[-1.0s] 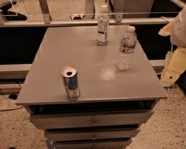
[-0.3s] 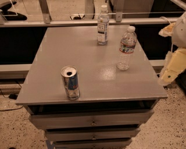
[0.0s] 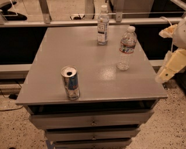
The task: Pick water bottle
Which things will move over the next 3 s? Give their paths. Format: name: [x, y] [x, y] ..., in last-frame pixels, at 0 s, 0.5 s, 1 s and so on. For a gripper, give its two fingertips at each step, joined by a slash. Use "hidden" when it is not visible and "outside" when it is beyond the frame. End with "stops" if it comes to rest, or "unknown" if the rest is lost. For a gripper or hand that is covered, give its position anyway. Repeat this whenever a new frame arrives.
clear water bottle with red-edged label: [127, 49] [127, 49] [127, 49] [127, 49] [127, 49] [128, 46] [134, 38]
robot gripper: [158, 81]/[160, 34] [148, 72]/[156, 34] [136, 65]/[147, 33] [127, 60]/[138, 35] [117, 55]/[128, 36] [118, 47]/[125, 38] [125, 38]/[130, 31]

